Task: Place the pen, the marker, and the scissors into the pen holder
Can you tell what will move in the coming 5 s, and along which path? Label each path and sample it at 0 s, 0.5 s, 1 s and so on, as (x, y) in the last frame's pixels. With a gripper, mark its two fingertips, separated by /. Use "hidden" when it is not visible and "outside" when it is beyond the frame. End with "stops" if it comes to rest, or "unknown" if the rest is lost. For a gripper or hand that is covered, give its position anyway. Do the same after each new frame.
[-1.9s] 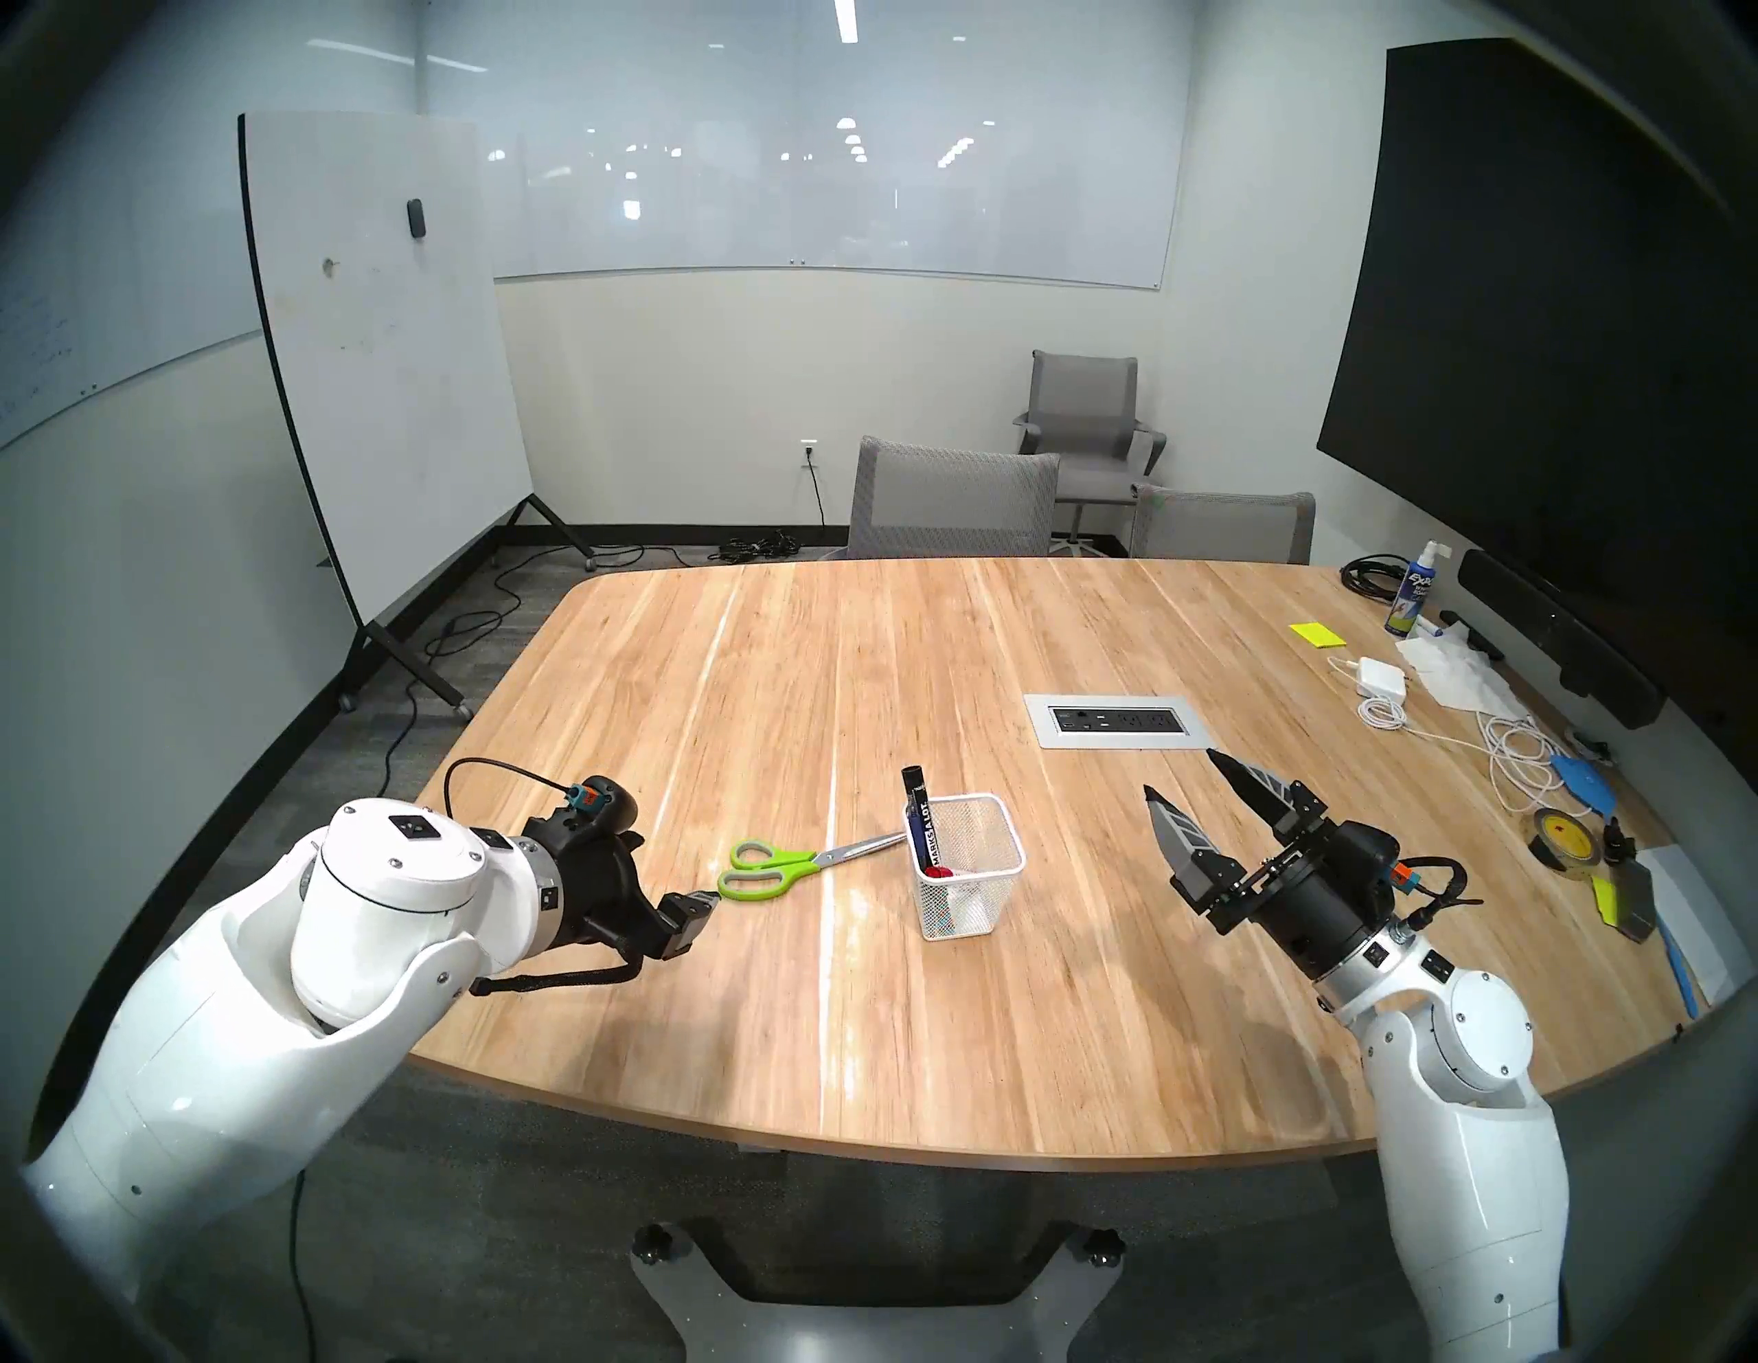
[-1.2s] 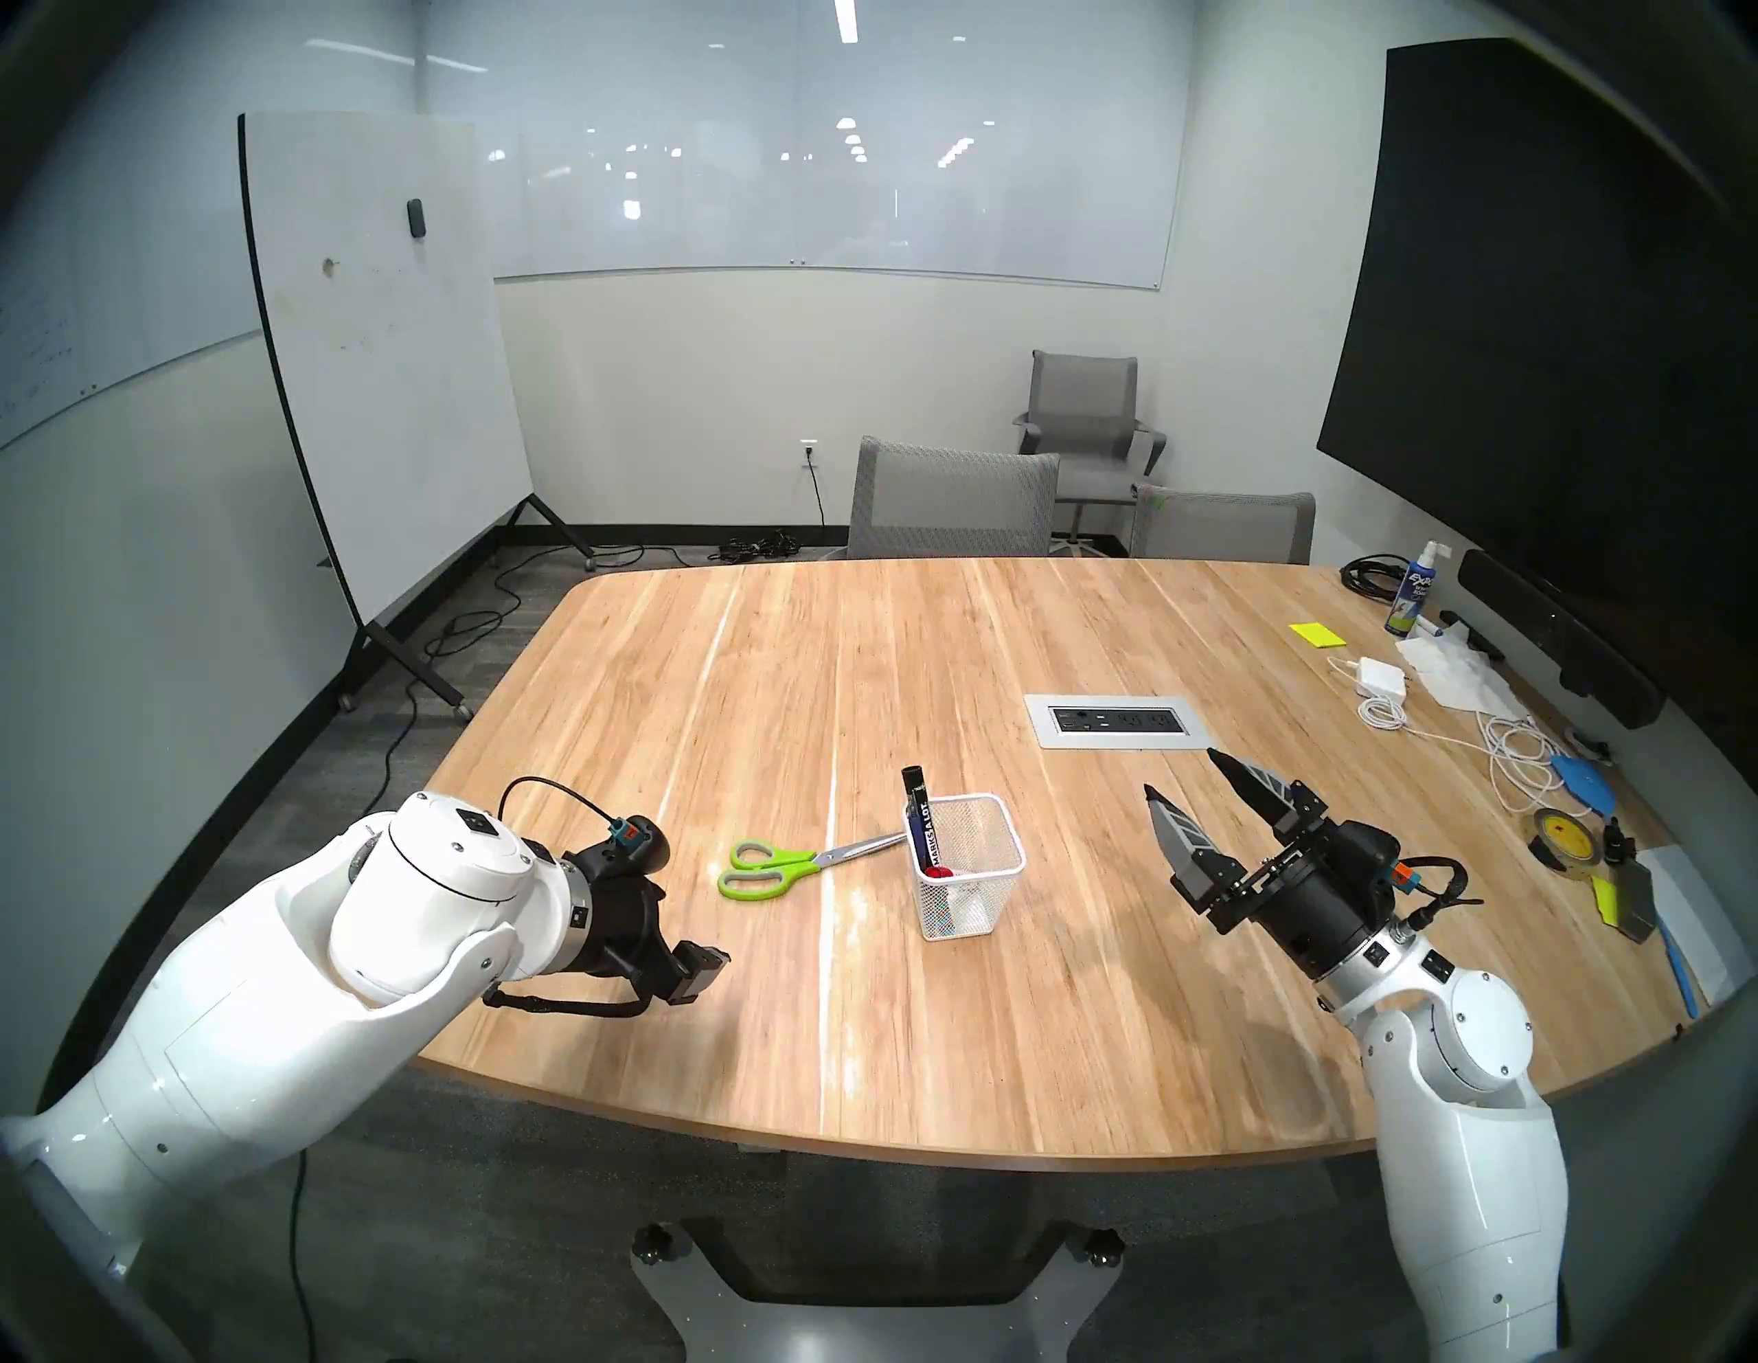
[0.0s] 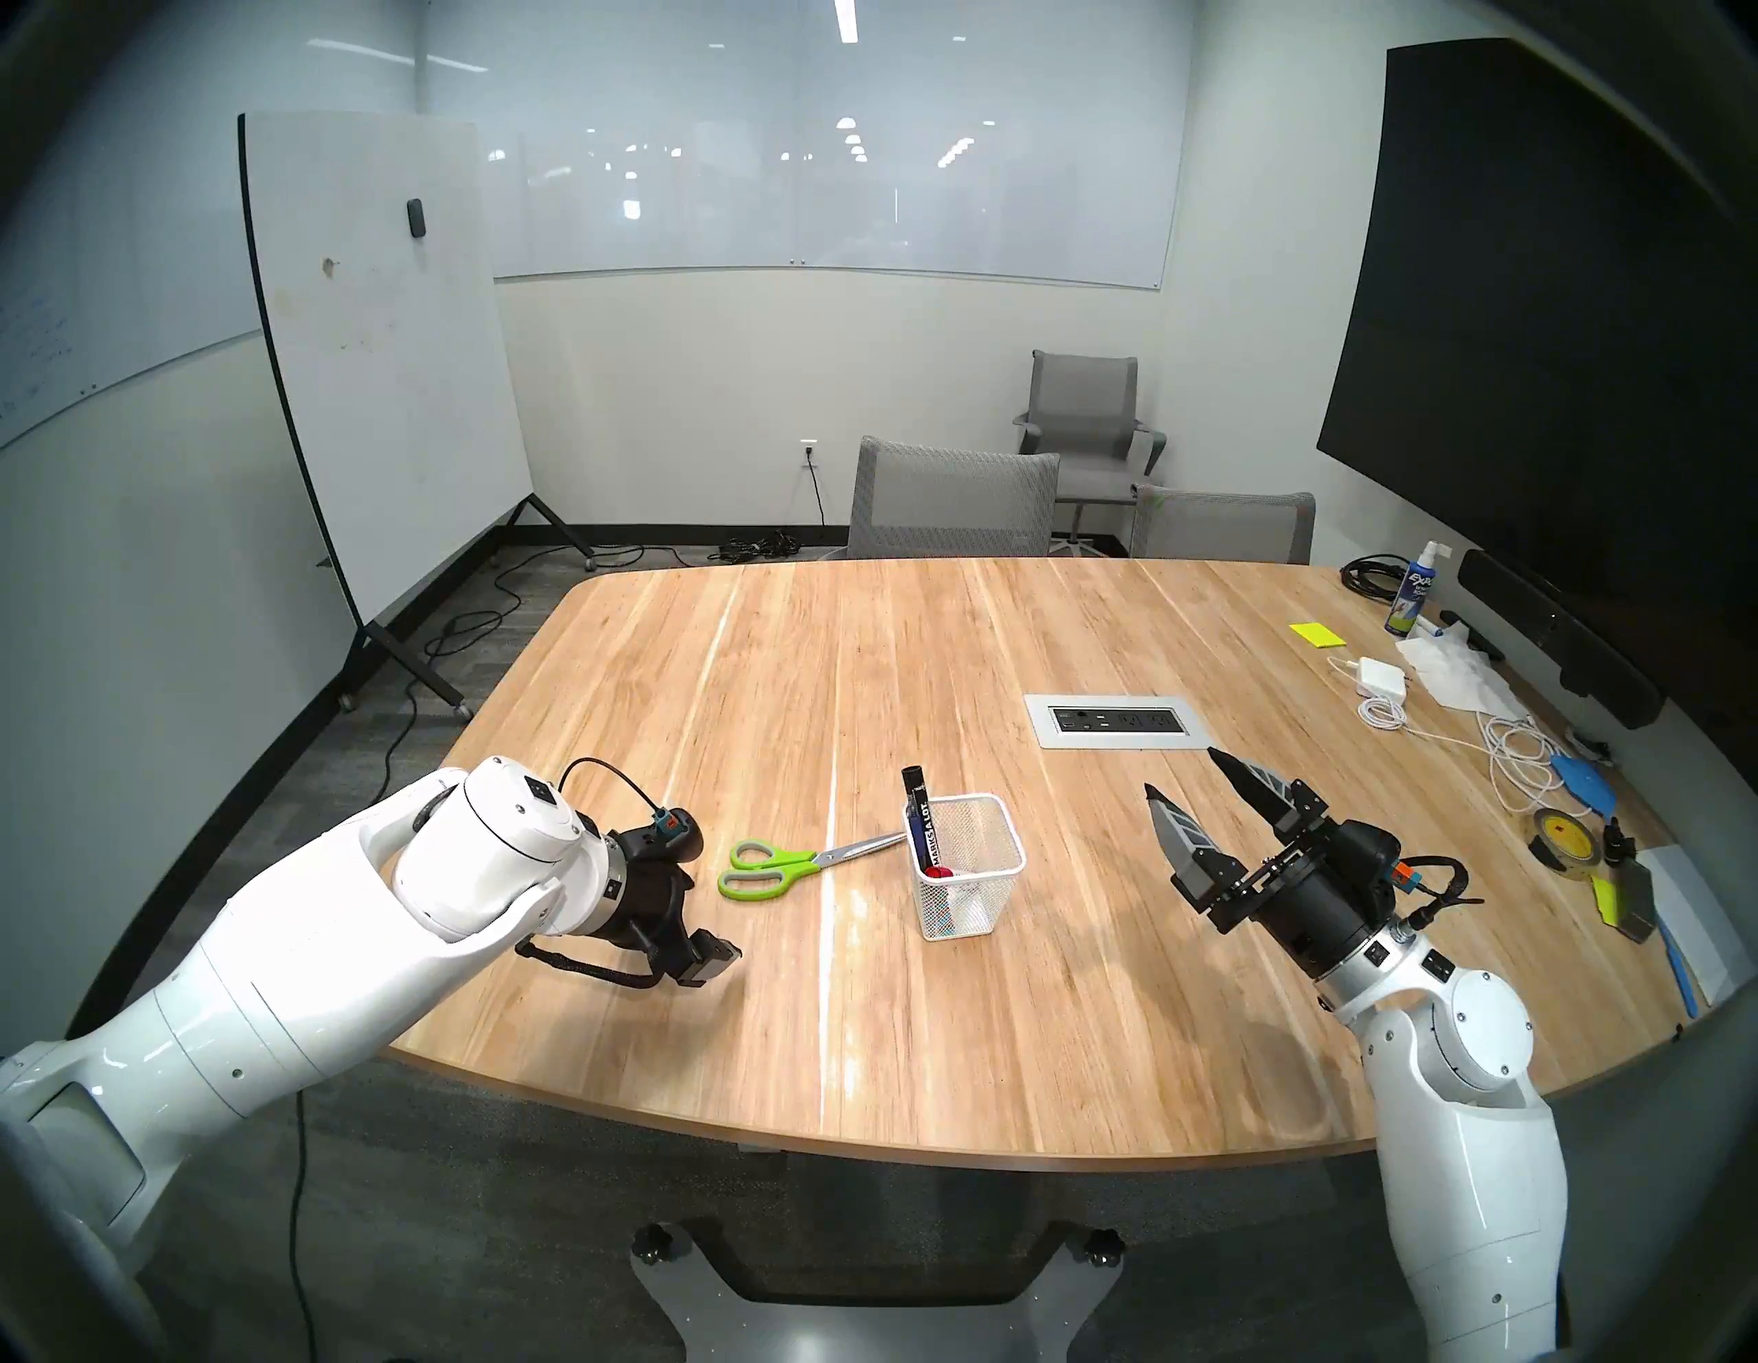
green-handled scissors: (799, 866) (799, 866) (799, 866) (799, 866) (801, 866) (805, 866) (802, 856) (800, 846) (802, 819) (800, 788) (788, 762)
robot's left gripper: (696, 886)/(739, 946) (719, 877)/(757, 939) (742, 876)/(777, 938) (753, 877)/(790, 936) (768, 883)/(804, 935) (784, 904)/(787, 908) (776, 897)/(779, 901) (784, 877)/(787, 881) (795, 856)/(799, 859) (794, 823)/(798, 826) (771, 786)/(775, 789)

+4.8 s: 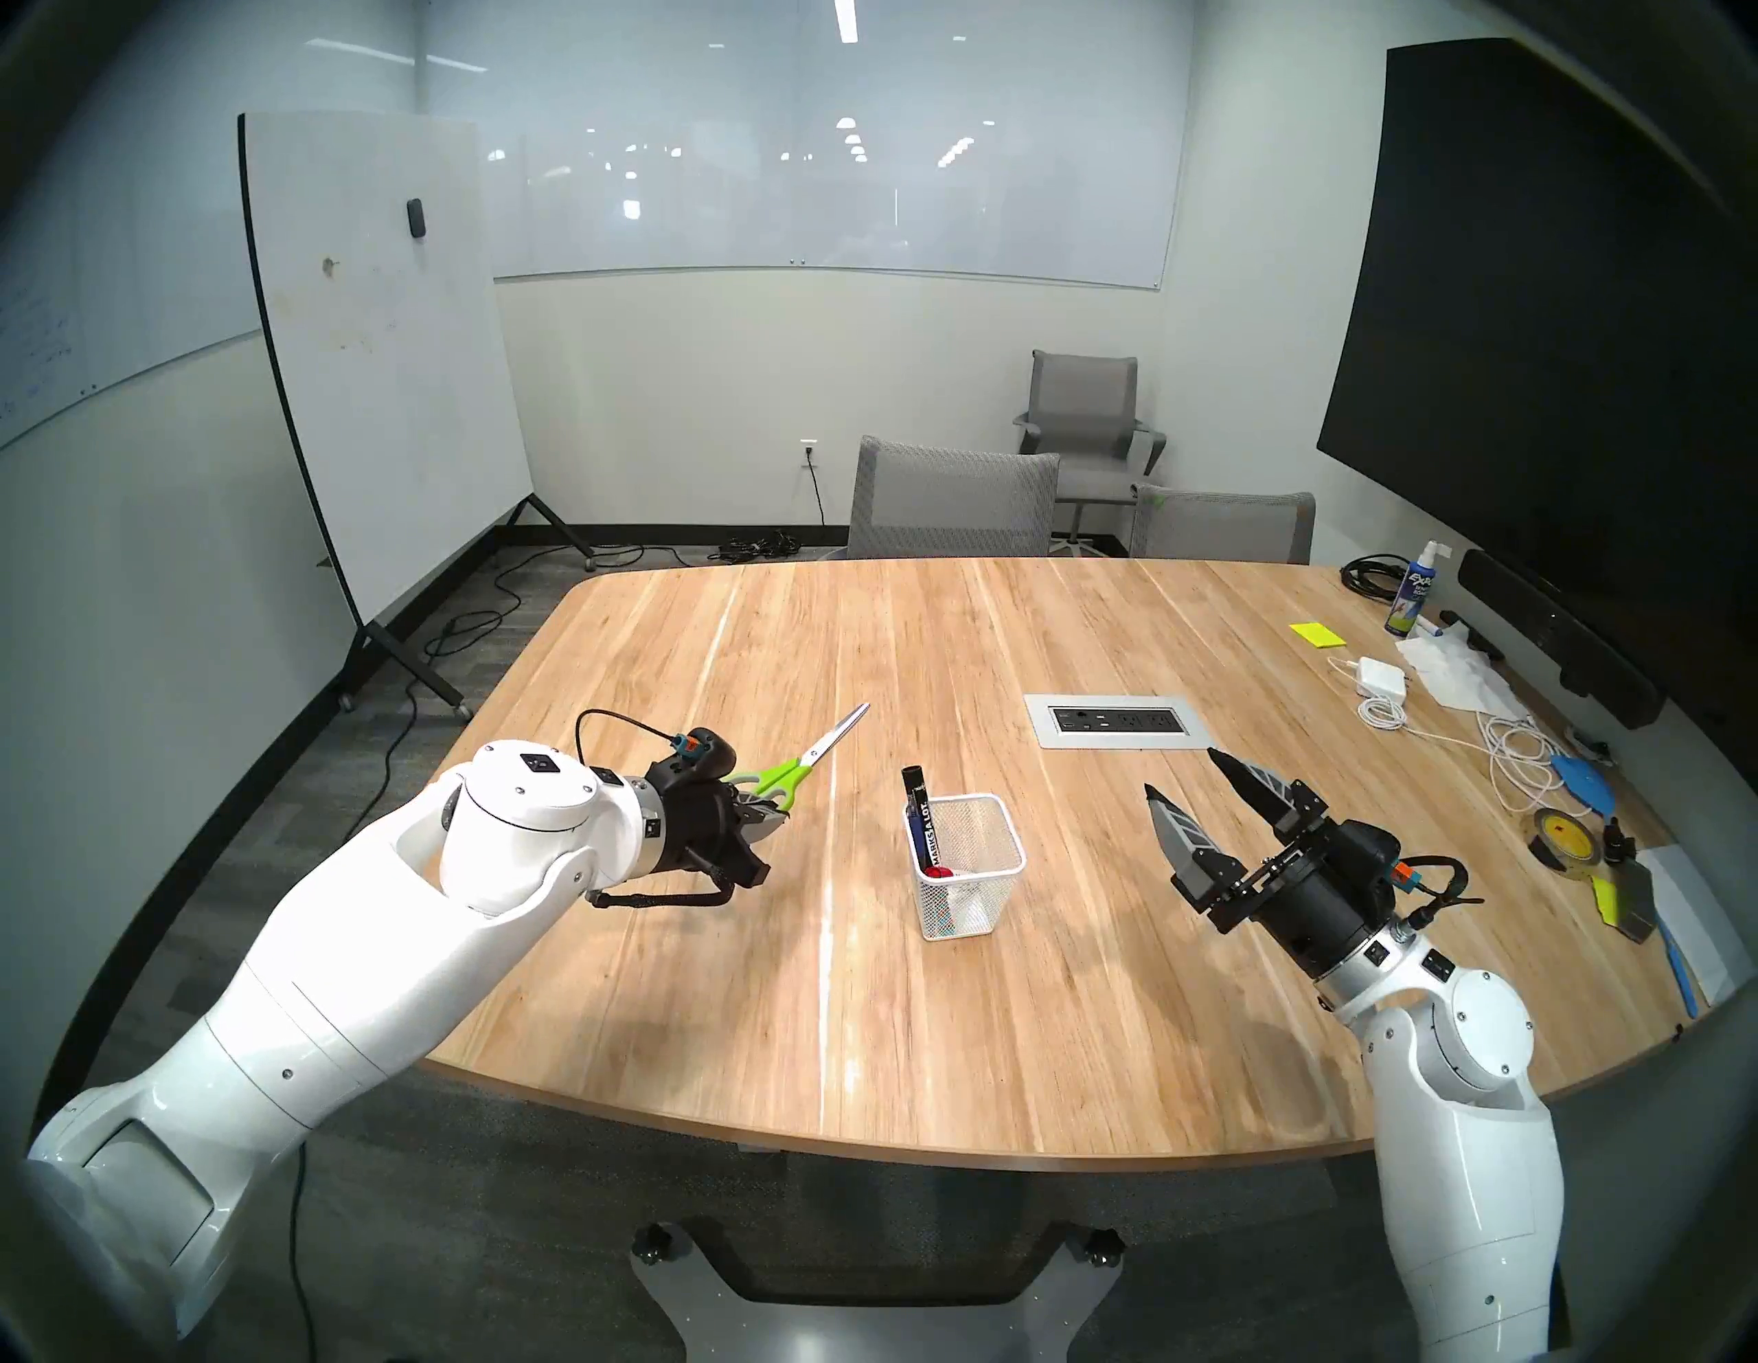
green-handled scissors: (794, 769) (780, 751) (766, 732) (764, 717) (802, 715) (838, 712) (827, 706) (852, 745) (863, 763) (892, 765) (903, 768)
robot's left gripper: (781, 807)/(785, 810) (761, 768)/(765, 772) (726, 765)/(730, 769) (730, 765)/(733, 771) (765, 739)/(768, 745) (792, 751)/(794, 758) (774, 740)/(775, 747) (786, 774)/(787, 782) (791, 784)/(790, 791) (828, 781)/(827, 788) (843, 781)/(842, 788)

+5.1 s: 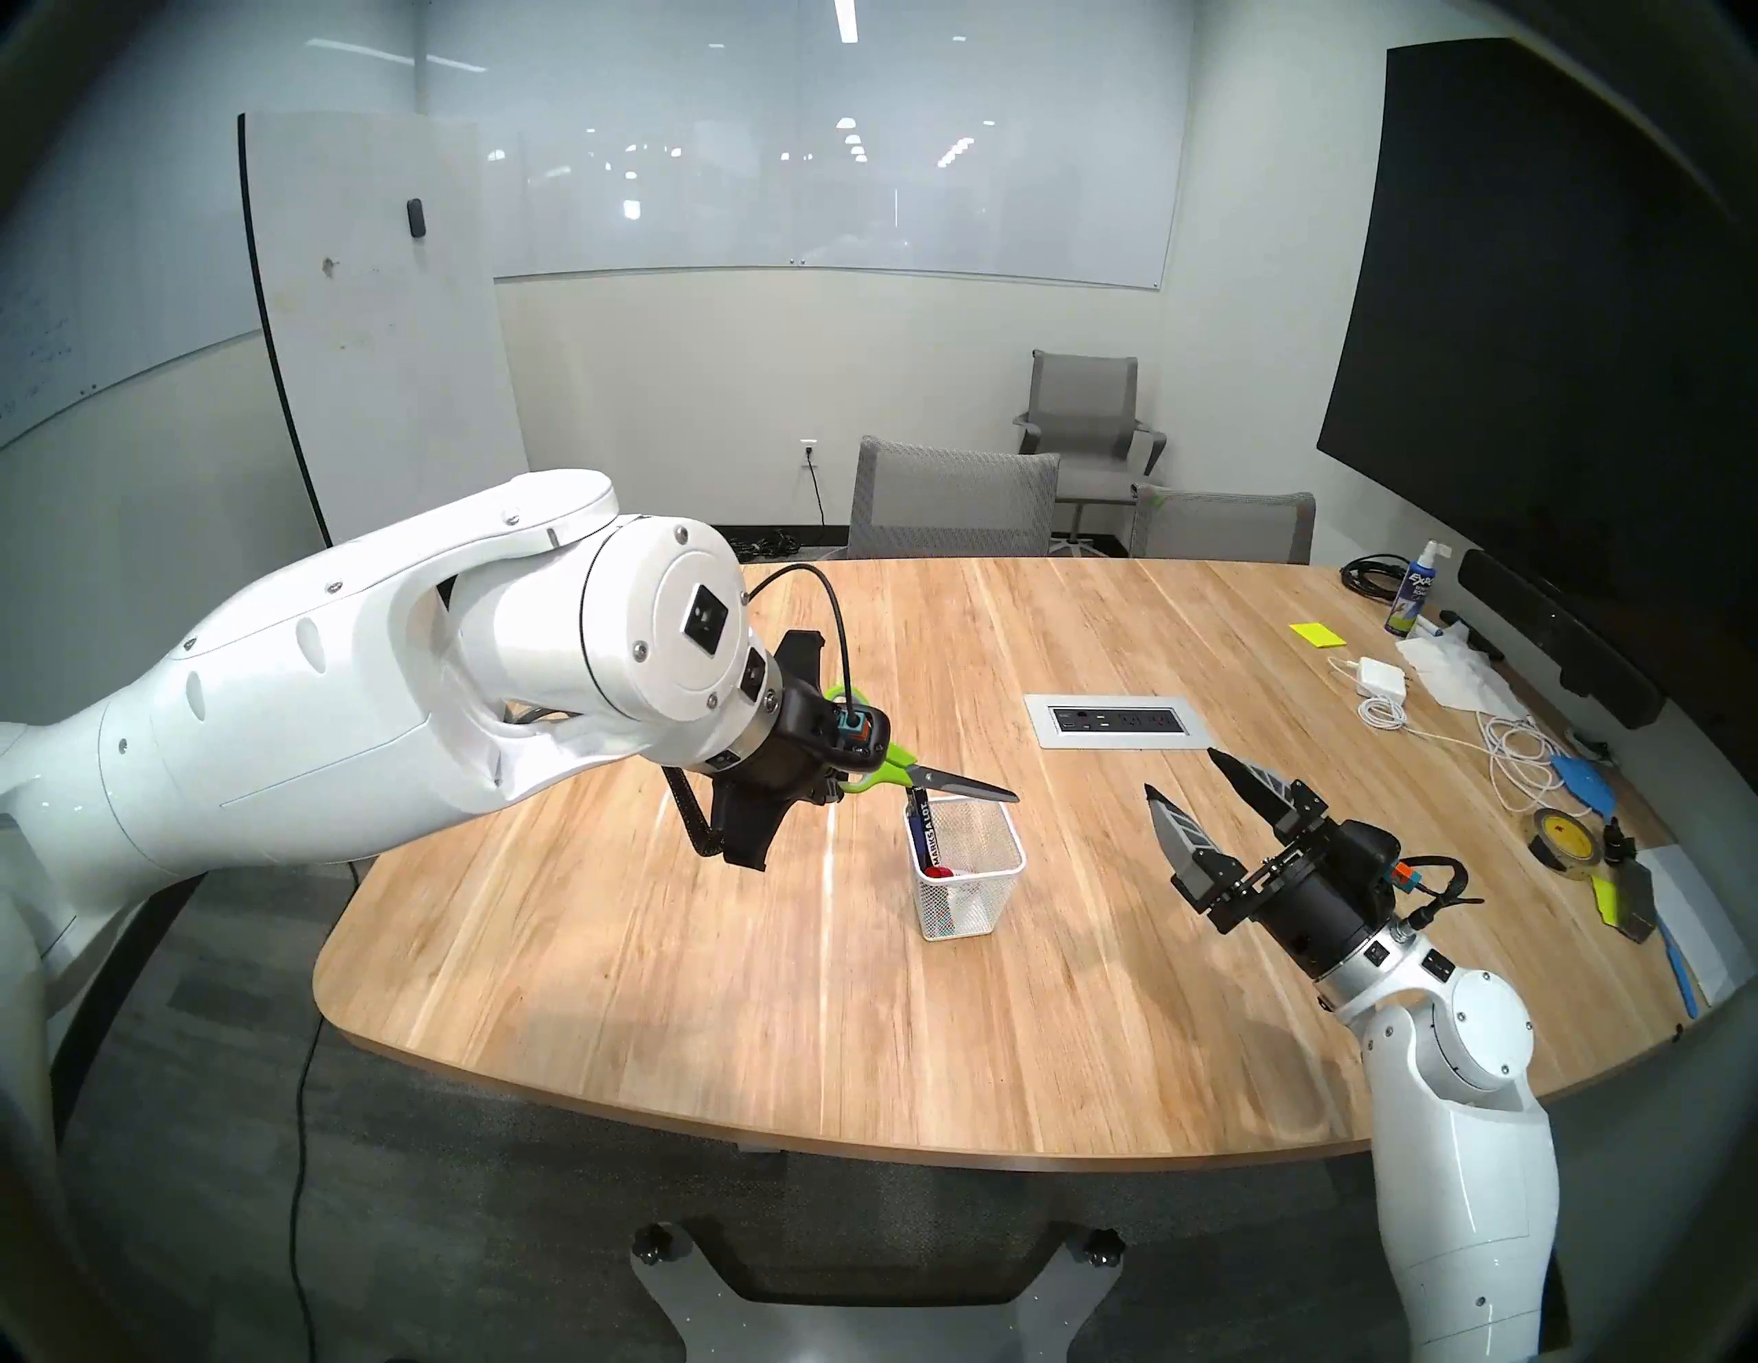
green-handled scissors: (904, 769) (901, 772) (898, 767) (908, 780) (918, 791) (923, 797) (928, 802) (934, 808) stops
robot's left gripper: (842, 783)/(841, 789) (833, 777)/(831, 784) (832, 764)/(829, 770) (846, 772)/(842, 778) (850, 776)/(846, 782) (847, 780)/(842, 785) (857, 770)/(853, 775) (879, 781)/(874, 785) (893, 796)/(888, 800) (895, 804)/(891, 808) (919, 743)/(858, 814)

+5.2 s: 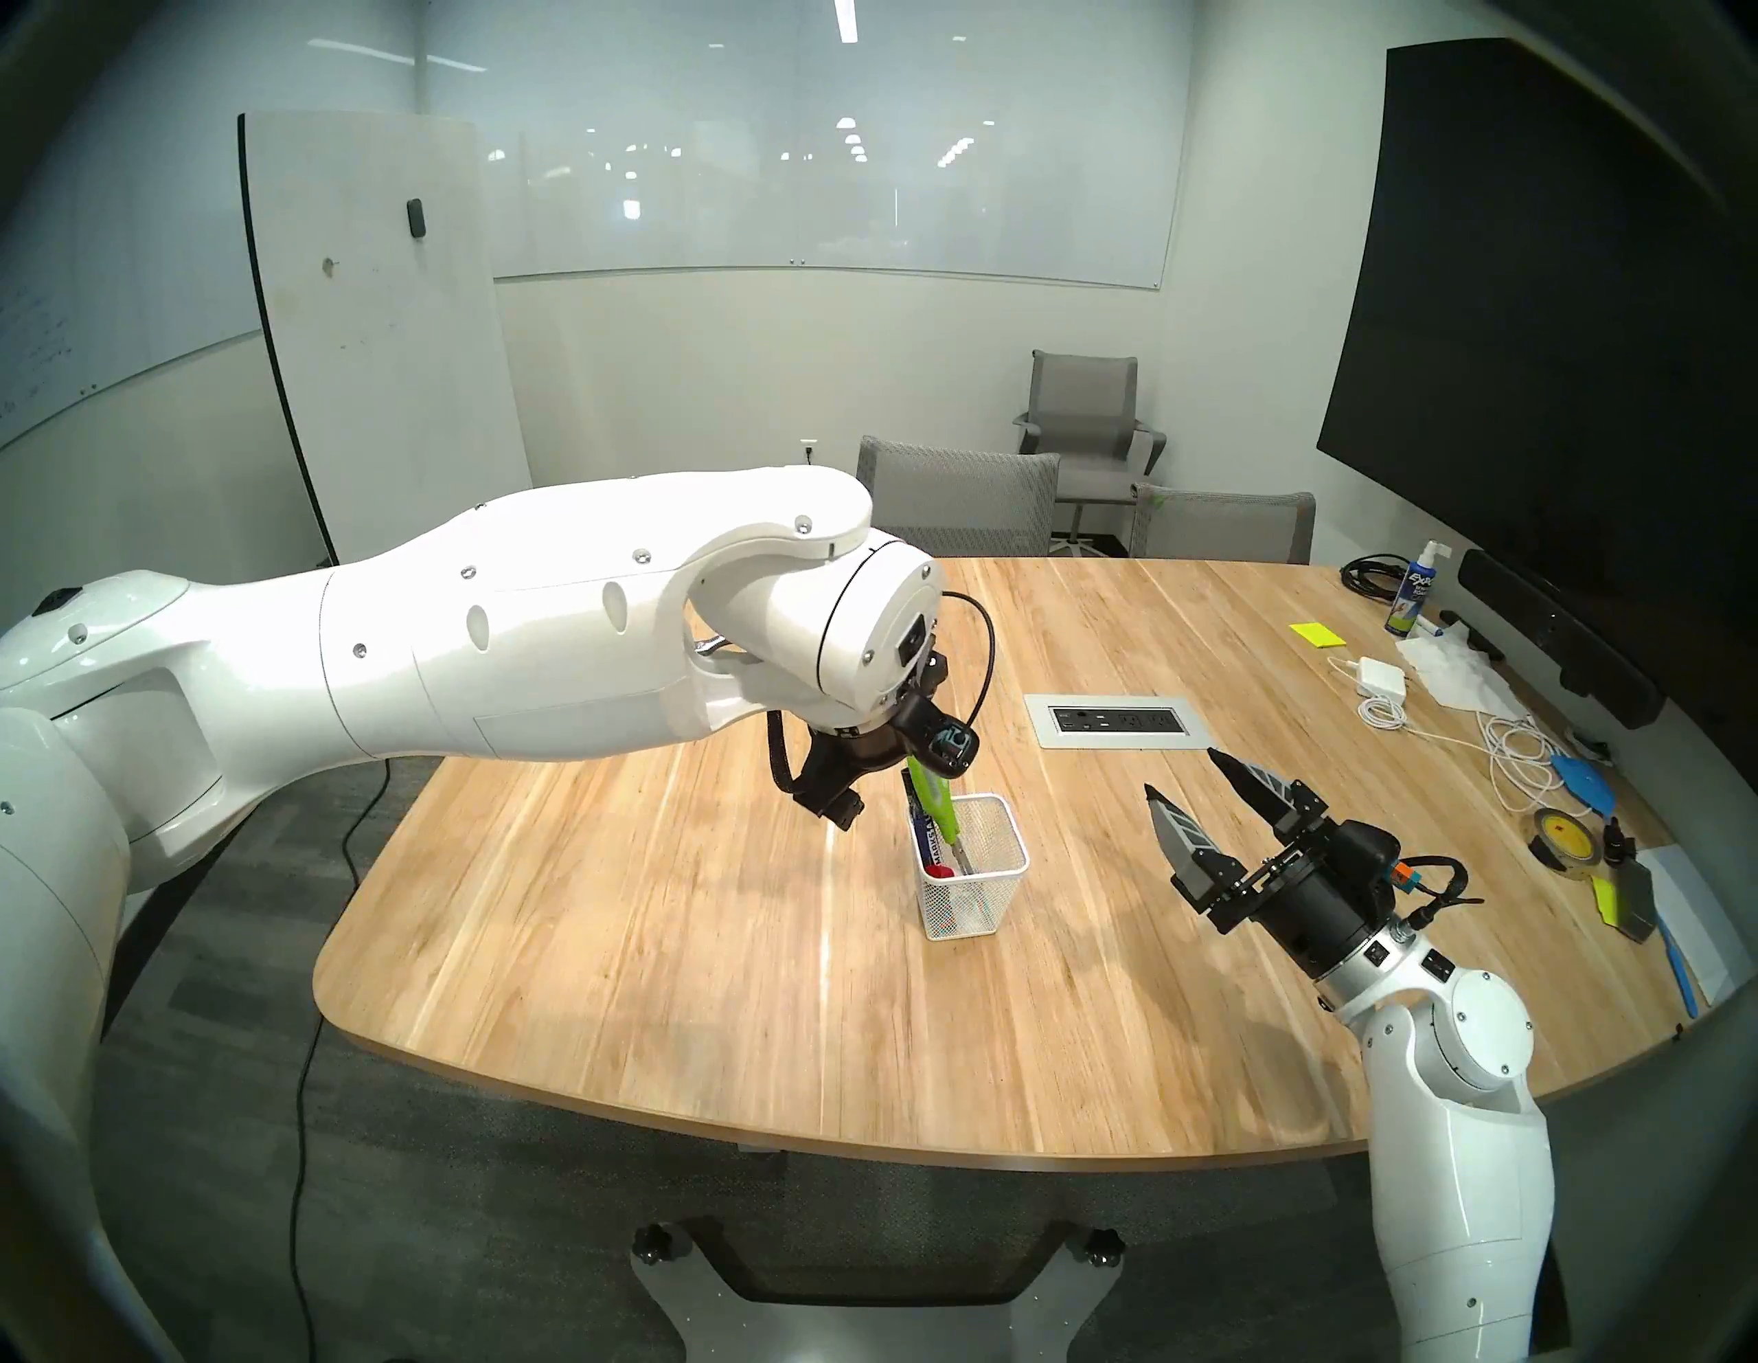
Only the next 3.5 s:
robot's left gripper: (915, 721)/(864, 800) (862, 721)/(837, 811) (785, 692)/(791, 784) (760, 754)/(775, 843) (726, 778)/(746, 866) (701, 754)/(728, 842) (702, 762)/(733, 851) unknown

